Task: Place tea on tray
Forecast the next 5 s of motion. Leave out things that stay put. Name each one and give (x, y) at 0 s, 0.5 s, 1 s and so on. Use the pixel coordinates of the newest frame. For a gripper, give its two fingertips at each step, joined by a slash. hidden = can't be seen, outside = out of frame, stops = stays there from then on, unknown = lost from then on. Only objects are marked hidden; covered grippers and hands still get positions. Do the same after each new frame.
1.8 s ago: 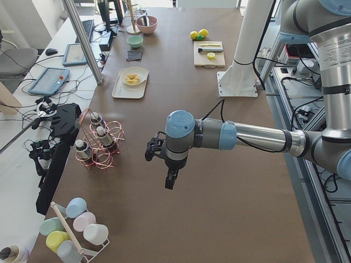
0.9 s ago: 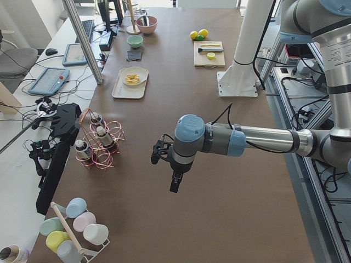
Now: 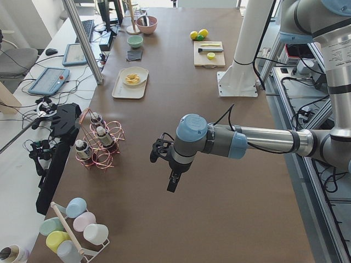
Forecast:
tea bottle with white cap: (106, 140) (106, 140) (106, 140) (106, 140) (106, 140) (106, 140) (106, 140) (106, 140) (106, 140) (105, 139) (101, 133)
robot's left gripper: (171, 189)/(177, 170) (169, 186)/(176, 168) (167, 184)/(173, 165) (142, 164)/(149, 147) (118, 148)/(124, 131) (110, 138)/(117, 124) (104, 137)/(112, 125) (100, 137)/(107, 126) (96, 136)/(102, 126) (96, 133)/(99, 128) (89, 124)/(92, 119)

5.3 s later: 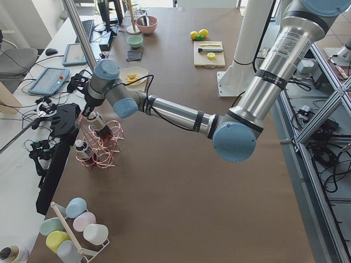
tea bottle with white cap: (100, 126) (114, 108) (129, 90) (145, 77) (158, 70) (168, 71) (173, 73) (174, 73) stops
robot's left gripper: (86, 117)/(89, 112) (93, 104)/(96, 98) (119, 76)/(121, 71) (138, 61)/(140, 57) (150, 59)/(151, 55) (163, 62)/(163, 59) (167, 64)/(168, 61) (169, 64)/(169, 61) (170, 65)/(170, 61) (170, 63)/(172, 55) (156, 71)/(159, 63)
robot's right gripper: (174, 6)/(171, 2) (174, 6)/(171, 2) (174, 6)/(171, 2) (175, 7)/(172, 3) (175, 7)/(172, 3) (175, 9)/(171, 5) (174, 11)/(170, 8) (173, 13)/(170, 10) (173, 14)/(169, 11) (171, 15)/(168, 13) (170, 28)/(169, 26)

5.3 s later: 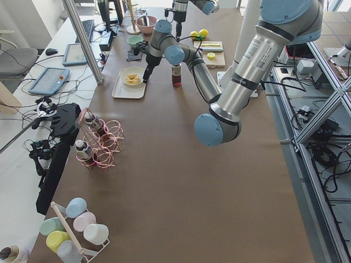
tea bottle with white cap: (177, 74) (177, 74) (177, 74) (177, 74) (174, 74) (163, 75) (151, 75) (140, 76) (131, 80) stops
robot's left gripper: (145, 83)/(150, 74) (138, 115)/(146, 104) (141, 139)/(152, 125) (143, 141)/(153, 128) (143, 142)/(153, 128) (143, 144)/(153, 130) (154, 161)/(162, 144) (162, 172)/(168, 155) (164, 174)/(170, 156) stops
robot's right gripper: (175, 42)/(175, 39) (183, 56)/(183, 50) (174, 62)/(175, 56) (174, 65)/(174, 59) (175, 64)/(175, 61) (169, 59)/(169, 57) (154, 59)/(154, 56) (137, 66)/(137, 63) (126, 70)/(127, 67) stops

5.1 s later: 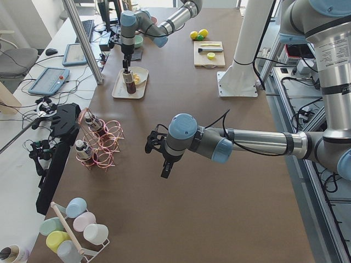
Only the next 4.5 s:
robot's left gripper: (164, 174)/(170, 157) (166, 174)/(172, 156) (168, 177)/(173, 158) (169, 178)/(174, 159) (173, 180)/(176, 161) (174, 182)/(177, 163) (174, 183)/(178, 163) (175, 188)/(179, 168) (176, 193)/(179, 174) (175, 194)/(179, 174)
robot's right gripper: (125, 72)/(127, 67) (124, 61)/(128, 54) (141, 39)/(141, 33) (155, 21)/(153, 16) (166, 9)/(163, 4) (175, 6)/(173, 2) (177, 8)/(175, 4) (176, 7)/(173, 3) (174, 5)/(172, 1) (174, 5)/(171, 0)

